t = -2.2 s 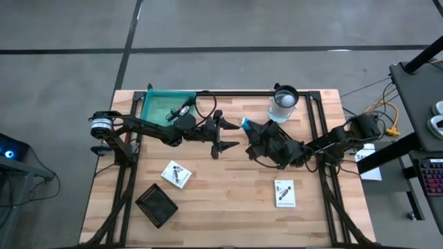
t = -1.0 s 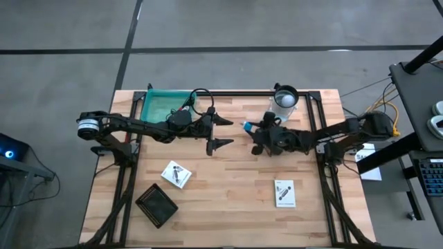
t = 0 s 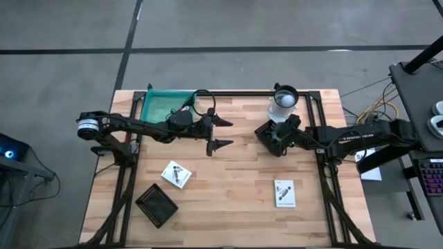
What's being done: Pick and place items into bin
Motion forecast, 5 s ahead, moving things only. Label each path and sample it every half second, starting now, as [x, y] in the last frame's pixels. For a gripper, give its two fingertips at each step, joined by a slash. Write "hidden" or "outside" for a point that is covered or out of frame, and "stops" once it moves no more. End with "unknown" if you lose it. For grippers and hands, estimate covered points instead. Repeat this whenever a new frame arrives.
robot's left gripper: [233, 124]/[233, 140] [213, 118]/[215, 134] [188, 125]/[190, 141] [179, 133]/[180, 149] stops
robot's right gripper: [268, 137]/[275, 126] [266, 134]/[272, 125] [266, 132]/[271, 124] [265, 133]/[271, 125] [264, 133]/[270, 125] [257, 147]/[258, 138] [261, 166]/[258, 156] [270, 179]/[265, 170] [273, 183]/[268, 176] [277, 188]/[272, 182] [278, 188]/[273, 184]

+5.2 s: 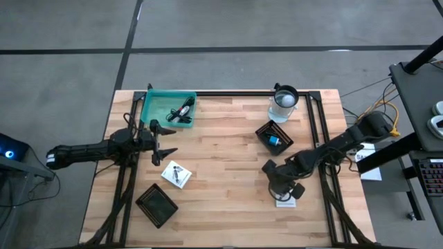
white product box: [284, 194] [284, 194] [284, 196] [268, 191] [255, 183] [252, 173] [255, 170] [258, 171] [256, 168] [254, 166] [253, 163]
robot's right gripper: [278, 188]/[273, 184] [278, 190]/[271, 185] [276, 190]/[273, 189] [269, 189]/[269, 189] [258, 176]/[258, 176] [256, 161]/[256, 161] [261, 157]/[261, 156] [261, 159]/[261, 159] [260, 160]/[260, 159] [259, 155]/[259, 155] [258, 153]/[258, 153]

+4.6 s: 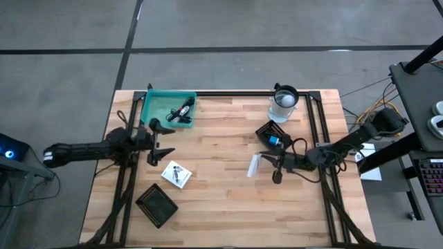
white product box: [254, 165] [252, 162] [251, 157] [251, 149] [252, 147] [254, 145] [255, 144] [255, 143] [256, 141] [256, 139] [258, 136]
robot's left gripper: [177, 133]/[177, 149] [181, 129]/[183, 143] [189, 127]/[192, 141] [212, 128]/[215, 142] [234, 132]/[236, 147] [240, 132]/[243, 147] [246, 132]/[250, 147] [246, 129]/[251, 143] [244, 126]/[249, 140] [246, 129]/[248, 137] [247, 132]/[248, 133]
robot's right gripper: [258, 154]/[258, 153] [258, 153]/[258, 152] [257, 146]/[257, 146] [260, 139]/[260, 139] [260, 139]/[260, 139] [261, 137]/[262, 136] stops

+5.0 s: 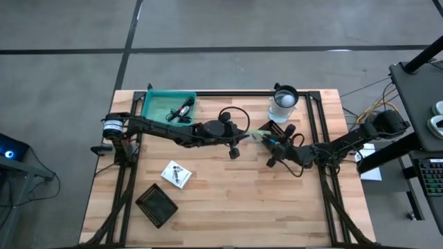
white product box: [258, 136] [242, 136] [210, 137] [186, 155] [170, 178] [159, 198] [158, 206] [160, 204] [159, 204] [157, 202] [155, 200]
robot's left gripper: [247, 132]/[248, 133] [236, 131]/[236, 132] [202, 131]/[202, 132] [181, 149]/[181, 150] [167, 171]/[168, 172] [155, 190]/[156, 190] [154, 204]/[155, 205] [158, 199]/[159, 200] [159, 199]/[160, 200] [154, 194]/[159, 199] [147, 184]/[154, 190]
robot's right gripper: [262, 136]/[263, 134] [268, 129]/[271, 125] [269, 126]/[272, 123] [264, 126]/[267, 124] stops

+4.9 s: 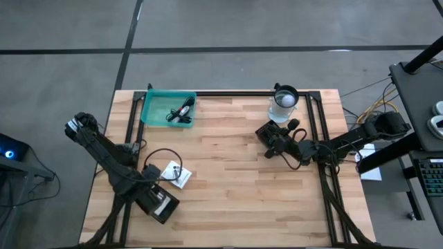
white product box: [176, 174] [176, 174] [176, 174] [176, 174] [176, 174] [179, 177] [183, 177] [171, 182] [164, 190] [160, 199] [160, 202]
robot's left gripper: [144, 186]/[151, 193] [168, 165]/[173, 174] [179, 159]/[179, 167] [181, 162]/[181, 170] [181, 163]/[179, 171] [183, 169]/[183, 170] [185, 167]/[185, 167] [174, 166]/[174, 166] [160, 185]/[159, 186] [157, 192]/[157, 192] [158, 189]/[158, 191]

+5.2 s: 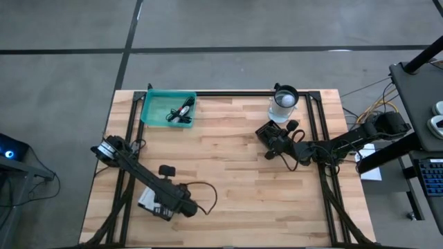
robot's left gripper: [159, 187]/[158, 191] [177, 174]/[177, 180] [210, 169]/[210, 176] [204, 142]/[205, 148] [184, 144]/[184, 144] [177, 148]/[177, 148] stops
robot's right gripper: [264, 129]/[266, 127] [264, 129]/[266, 127] [264, 129]/[266, 127] [264, 129]/[266, 127] [263, 132]/[265, 129] [257, 144]/[258, 141] [258, 160]/[257, 159] [267, 154]/[267, 154] [273, 143]/[273, 143] [282, 140]/[282, 140] [279, 147]/[279, 147]

